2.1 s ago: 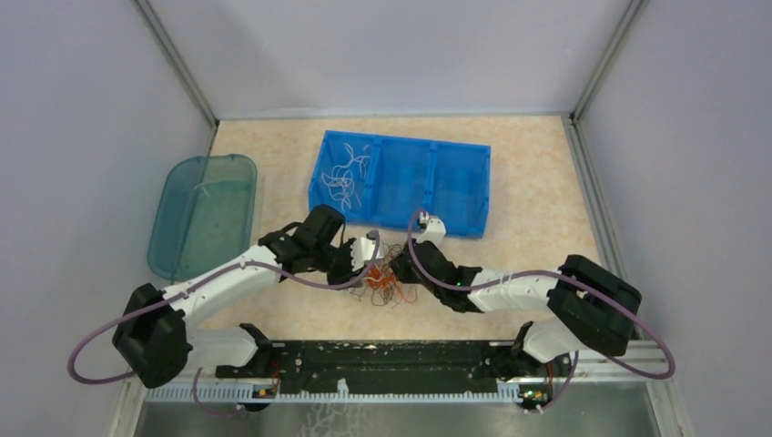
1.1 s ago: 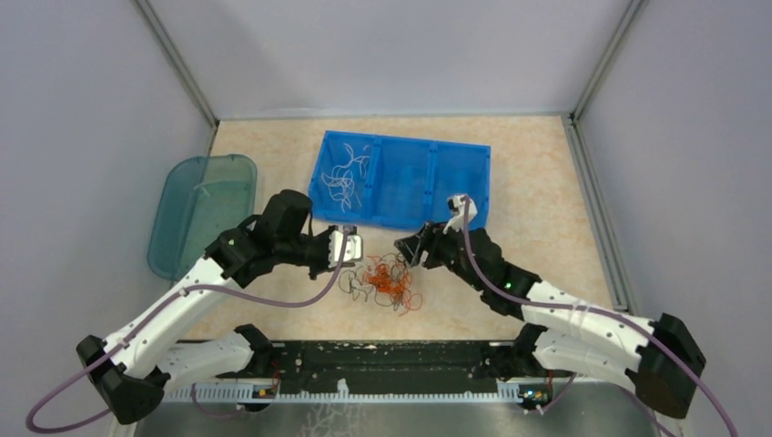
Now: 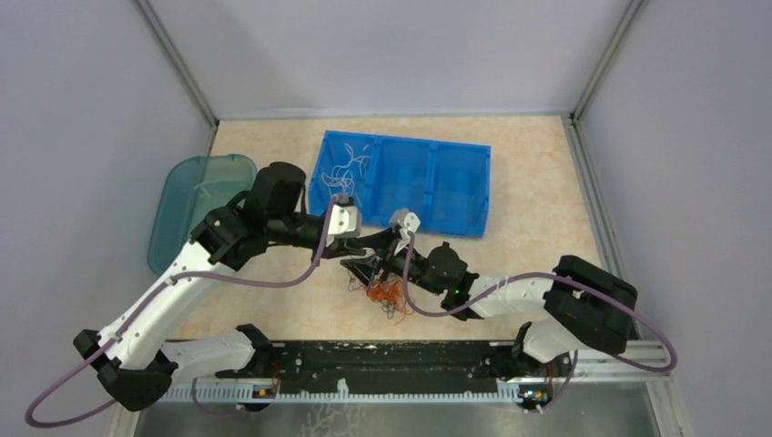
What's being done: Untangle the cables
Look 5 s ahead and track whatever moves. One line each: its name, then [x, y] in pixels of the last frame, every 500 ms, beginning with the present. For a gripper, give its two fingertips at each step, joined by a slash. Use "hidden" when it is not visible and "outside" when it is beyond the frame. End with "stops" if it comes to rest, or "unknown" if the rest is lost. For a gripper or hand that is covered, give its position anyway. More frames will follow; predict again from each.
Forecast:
white cable: [370, 261] [374, 245] [377, 211] [359, 175] [365, 166] [370, 152] [364, 157] [357, 159] [351, 165] [350, 174] [349, 180]
orange cable: [387, 295] [385, 287] [384, 282] [382, 279] stops
robot's left gripper: [366, 253]/[366, 253] [367, 234]/[367, 234] [359, 192]/[359, 192] [340, 121]/[340, 121] [333, 100]/[333, 100] [348, 94]/[348, 94] [320, 79]/[320, 79] [301, 36]/[301, 36] [323, 85]/[323, 85] [334, 137]/[334, 137] [343, 162]/[347, 169]
robot's right gripper: [341, 259]/[355, 240] [350, 244]/[361, 234] [365, 256]/[375, 250] [368, 263]/[377, 259] [368, 263]/[384, 254] [381, 252]/[406, 242] [391, 250]/[418, 242] [392, 249]/[419, 242] [393, 248]/[419, 241] [395, 248]/[421, 241] [388, 248]/[418, 240]

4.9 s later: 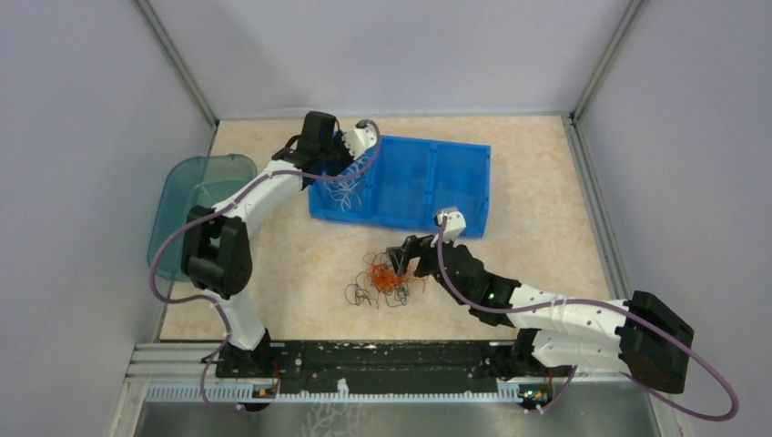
black cable: [372, 289] [372, 289] [372, 289] [372, 289] [372, 289] [372, 289] [372, 289] [371, 288] [368, 287] [370, 273] [364, 258]
robot's left gripper: [343, 160]/[346, 163] [337, 160]/[352, 188] [319, 148]/[339, 181] [320, 199]/[329, 237] [327, 236]/[328, 273] [343, 274]/[339, 306] [346, 279]/[349, 307] [347, 279]/[352, 296] [345, 284]/[345, 286] [348, 249]/[348, 249] [349, 216]/[349, 216]
robot's right gripper: [388, 248]/[418, 240] [386, 245]/[419, 239] [394, 245]/[428, 241] [403, 249]/[432, 246] [392, 272]/[416, 262] [391, 267]/[415, 258] [397, 257]/[422, 249] [405, 250]/[429, 243] [408, 248]/[431, 242] [407, 248]/[431, 241] [374, 261]/[395, 243]

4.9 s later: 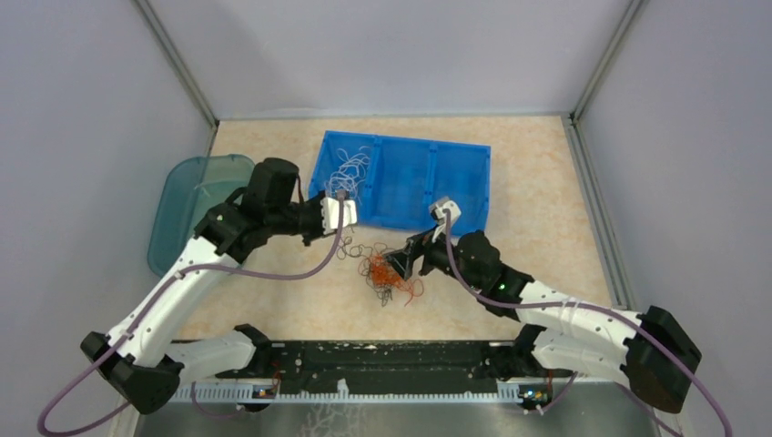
black cable: [364, 258] [364, 254] [364, 249] [362, 243] [359, 237] [354, 229] [347, 218] [339, 207] [319, 184] [300, 168] [294, 172]
black cable: [382, 274] [382, 275] [381, 275] [378, 277] [375, 278] [370, 277] [363, 274] [356, 271] [358, 276] [358, 283] [359, 285]
orange cable: [390, 274] [392, 278] [393, 282] [390, 284] [386, 286] [382, 288] [375, 288] [369, 288] [366, 293] stops
robot's left gripper: [346, 225]/[346, 225] [355, 213]/[355, 213] [361, 206]/[361, 206] [357, 198]/[357, 198] [340, 169]/[340, 169] [319, 115]/[319, 115] [315, 113]/[315, 113] [305, 93]/[305, 93] [258, 40]/[258, 40] outside outside
robot's right gripper: [383, 254]/[406, 239] [355, 269]/[376, 244] [331, 264]/[351, 236] [332, 270]/[351, 246] [351, 273]/[371, 254] [354, 272]/[375, 254] [325, 229]/[348, 201] [324, 246]/[333, 236] [338, 262]/[343, 256] [344, 269]/[351, 263] [357, 277]/[362, 273]

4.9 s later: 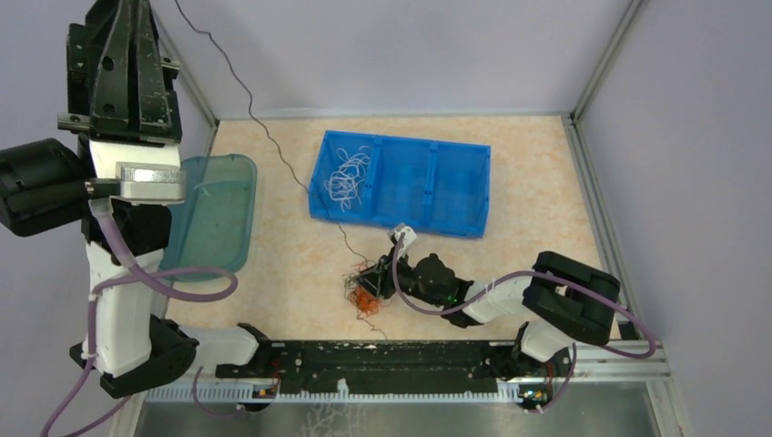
black cable: [293, 171] [295, 175] [298, 179] [303, 185] [327, 228] [362, 293] [368, 293] [367, 290] [359, 285] [343, 287] [348, 275]
black cable: [359, 285] [358, 287] [356, 287] [356, 287] [363, 279] [370, 269] [364, 274] [361, 271] [354, 267] [356, 269] [353, 256]
orange cable: [365, 298] [365, 295] [367, 293] [369, 291] [373, 284] [379, 280] [374, 286] [371, 282] [366, 281] [371, 284] [365, 279]
robot's left gripper: outside outside outside outside [310, 104]/[310, 104] [355, 207]/[355, 207] [357, 237]/[357, 237] [356, 225]/[357, 231] [356, 214]/[356, 214] [357, 219]/[357, 219] [354, 210]/[354, 210]
robot's right gripper: [354, 276]/[359, 271] [358, 277]/[371, 269] [345, 261]/[364, 239] [329, 253]/[329, 251] [346, 222]/[346, 222] [349, 216]/[349, 215] [345, 219]/[345, 218] [337, 213]/[337, 212] [327, 208]/[327, 207] [336, 225]/[346, 198] [362, 236]/[376, 206]

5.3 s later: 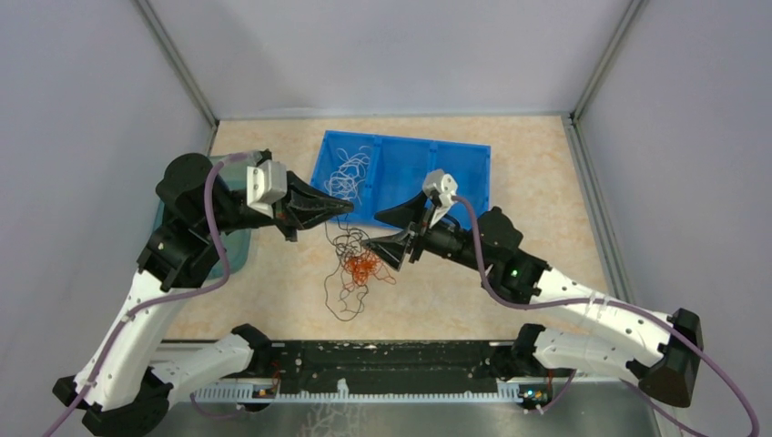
black cable: [346, 269] [346, 273] [344, 264] [346, 261] [344, 243] [325, 194] [297, 136] [330, 153] [395, 175] [442, 171] [458, 175]
black cable: [352, 247] [354, 255] [354, 244] [366, 259] [370, 256] [371, 260] [356, 272] [355, 280] [362, 281] stops
orange cable: [363, 267] [364, 277] [354, 268] [377, 289] [377, 282] [372, 304] [368, 300] [366, 294] stops
robot's left gripper: [353, 207]/[353, 207] [354, 207]/[354, 207] [356, 206]/[356, 206] [357, 204]/[357, 204] [350, 180]/[350, 180] [316, 114]/[316, 114] [222, 19]/[222, 19] [339, 100]/[339, 100] [396, 115]/[396, 115] [450, 119]/[450, 119] [465, 133]/[465, 134]
robot's right gripper: [361, 239]/[374, 214] [341, 236]/[351, 215] [326, 222]/[340, 200] [331, 219]/[342, 204] [349, 248]/[356, 240] [355, 262]/[363, 255] [356, 264]/[369, 253] [381, 224]/[409, 209] [469, 197]/[503, 207] [497, 189]/[532, 204] [502, 186]/[537, 201]

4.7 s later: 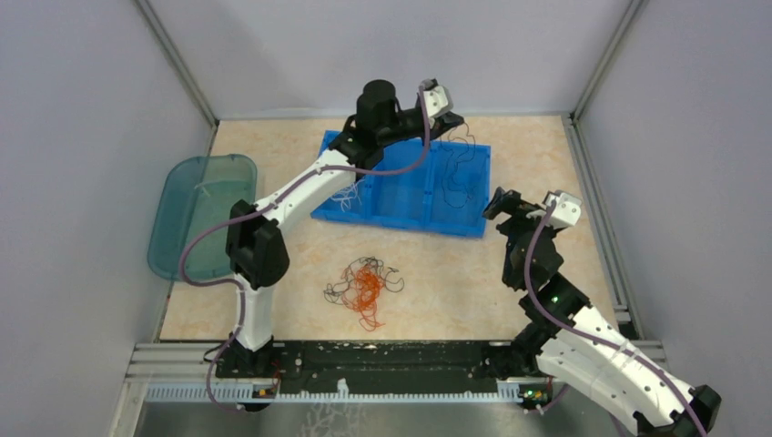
black cable: [457, 169] [458, 178] [458, 187] stops
black cable: [363, 281] [363, 281] [363, 281] [363, 281] [363, 281] [364, 277] [365, 270] [366, 263] [365, 258] [363, 254] [359, 249]
robot's left gripper: [463, 121]/[463, 121] [458, 127]/[467, 149] [452, 119]/[463, 153] [360, 119]/[377, 148] [322, 210]/[331, 244] [324, 201]/[333, 236] [326, 189]/[335, 225] [341, 204]/[346, 244] [356, 216]/[360, 254] [359, 226]/[360, 228] [358, 214]/[358, 214]
robot's right gripper: [500, 187]/[535, 203] [501, 186]/[536, 202] [493, 189]/[528, 203] [438, 186]/[470, 187] [385, 258]/[404, 247] [387, 281]/[398, 275] [395, 276]/[395, 276] [372, 231]/[373, 231] [347, 225]/[348, 225] [340, 222]/[340, 221] [369, 225]/[376, 205]

